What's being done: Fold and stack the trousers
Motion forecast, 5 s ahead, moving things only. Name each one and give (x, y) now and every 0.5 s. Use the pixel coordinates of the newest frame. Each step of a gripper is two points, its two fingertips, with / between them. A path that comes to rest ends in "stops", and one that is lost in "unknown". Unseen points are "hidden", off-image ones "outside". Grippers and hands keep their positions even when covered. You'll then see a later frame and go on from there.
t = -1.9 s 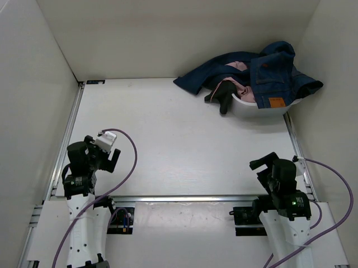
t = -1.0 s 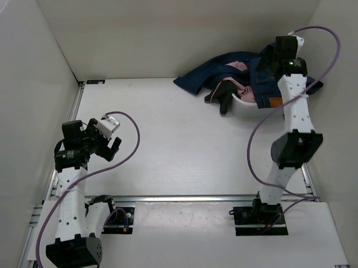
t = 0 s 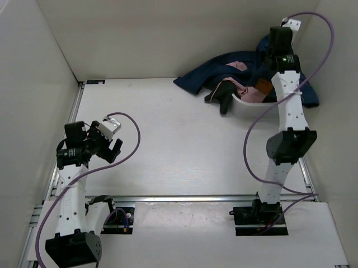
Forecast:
dark blue jeans: (256, 71) (199, 76) (143, 108) (172, 152) (172, 152) (172, 152) (172, 152) (173, 155) (173, 155) (177, 144) (177, 143)
pink garment: (247, 84) (253, 76) (248, 78) stops
robot's left gripper: (106, 139)/(120, 151) (106, 136)/(121, 147) (90, 118)/(109, 128) (98, 125)/(113, 138) (115, 155)/(122, 171) (136, 136)/(145, 148) (158, 168)/(160, 184) (153, 175)/(154, 192) (153, 185)/(153, 185) (138, 82)/(138, 82) (120, 108)/(130, 120)
robot's right gripper: (275, 58)/(275, 58) (202, 26)/(202, 26) (168, 40)/(168, 40) (222, 120)/(241, 127) (222, 160)/(240, 168) (216, 166)/(233, 174) (220, 168)/(221, 168) (235, 172)/(235, 172) (237, 173)/(237, 173) (237, 176)/(237, 176) (233, 169)/(233, 169)

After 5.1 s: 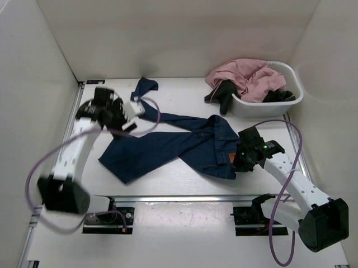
dark blue jeans: (176, 143) (178, 141) (183, 138) (161, 141) (172, 142) (177, 143) (179, 145) (173, 142) (176, 151) (183, 159) (181, 162)
robot's left gripper: (115, 119)/(124, 135) (115, 162)/(121, 177) (115, 155)/(115, 155) (100, 104)/(100, 104) (103, 118)/(116, 124) (110, 155)/(118, 169) (115, 146)/(119, 151) (88, 122)/(88, 122) (70, 138)/(70, 138) (70, 171)/(71, 171) (65, 153)/(72, 154)
robot's right gripper: (233, 169)/(233, 169) (233, 170)/(233, 170) (235, 170)/(235, 170) (245, 164)/(245, 164) (247, 170)/(247, 170) (245, 173)/(245, 173) (245, 177)/(245, 177) (252, 176)/(252, 176) (269, 169)/(269, 169) (274, 175)/(277, 178) (267, 154)/(285, 165)

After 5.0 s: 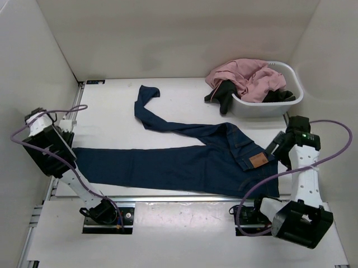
robot's left gripper: (65, 156)/(71, 157) (73, 125)/(83, 129) (133, 116)/(141, 119) (145, 111)/(154, 117) (151, 102)/(160, 106) (153, 110)/(153, 110) (126, 123)/(126, 123) (129, 109)/(140, 117) (112, 119)/(125, 125) (110, 124)/(120, 127) (117, 131)/(117, 131)
robot's right gripper: (269, 156)/(287, 168) (230, 151)/(249, 151) (239, 146)/(239, 146) (248, 136)/(248, 136) (250, 142)/(250, 142) (249, 143)/(249, 143) (256, 142)/(256, 142) (254, 143)/(254, 143) (252, 144)/(252, 144) (253, 146)/(253, 146) (255, 145)/(255, 145)

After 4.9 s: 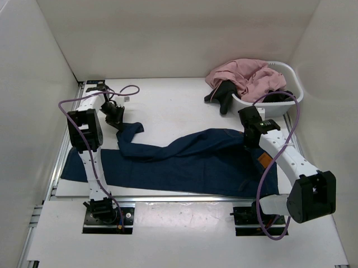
dark blue jeans: (180, 164) (180, 164) (179, 163) (179, 163) (179, 163) (176, 159) stops
robot's left gripper: (122, 130)/(122, 130) (80, 139)/(80, 139) (89, 131)/(95, 134) (76, 140)/(90, 148) (91, 158)/(92, 159) (80, 127)/(80, 127) (87, 120)/(96, 121) (81, 137)/(93, 140) (82, 141)/(94, 142) (90, 143)/(91, 144) (79, 122)/(79, 122)
robot's right gripper: (254, 145)/(254, 145) (264, 140)/(264, 140) (259, 140)/(259, 140) (254, 142)/(254, 142) (253, 142)/(253, 142) (258, 143)/(258, 143) (254, 146)/(254, 146) (252, 146)/(252, 146) (251, 147)/(251, 147) (254, 144)/(254, 144) (257, 142)/(257, 142)

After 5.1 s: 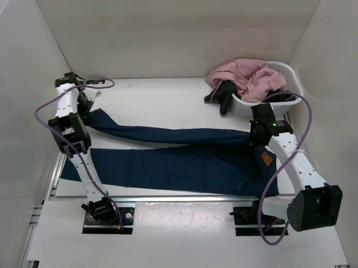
robot's left gripper: (83, 123)/(84, 124) (96, 108)/(96, 108) (88, 155)/(88, 155) (106, 134)/(106, 134) (102, 114)/(103, 114) (104, 109)/(105, 109) (109, 108)/(109, 108) (135, 105)/(136, 105) (130, 95)/(130, 95) (126, 93)/(129, 94) (108, 78)/(119, 90)
robot's right gripper: (256, 143)/(256, 143) (252, 144)/(252, 144) (253, 142)/(253, 142) (248, 143)/(248, 143) (253, 143)/(253, 143) (235, 140)/(256, 140) (158, 126)/(172, 115) (129, 112)/(145, 103) (131, 103)/(141, 101) (132, 103)/(132, 103) (137, 115)/(137, 115)

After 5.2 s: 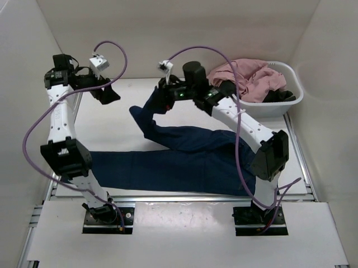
dark blue jeans: (181, 158) (181, 162) (182, 165) (182, 165) (182, 165) (182, 165) (183, 165) (183, 166) (180, 164) stops
robot's left gripper: (112, 86)/(121, 97) (143, 128)/(147, 131) (163, 122)/(166, 135) (170, 128)/(175, 138) (172, 129)/(176, 136) (172, 143)/(175, 147) (173, 145)/(173, 145) (173, 136)/(173, 136) (132, 97)/(132, 97) (92, 106)/(92, 106) (78, 120)/(78, 120)
robot's right gripper: (146, 107)/(146, 107) (174, 136)/(174, 136) (205, 152)/(214, 154) (210, 152)/(221, 153) (224, 149)/(236, 151) (225, 152)/(238, 154) (228, 151)/(241, 154) (234, 153)/(248, 156) (238, 164)/(256, 168) (254, 169)/(256, 169) (270, 146)/(270, 146)

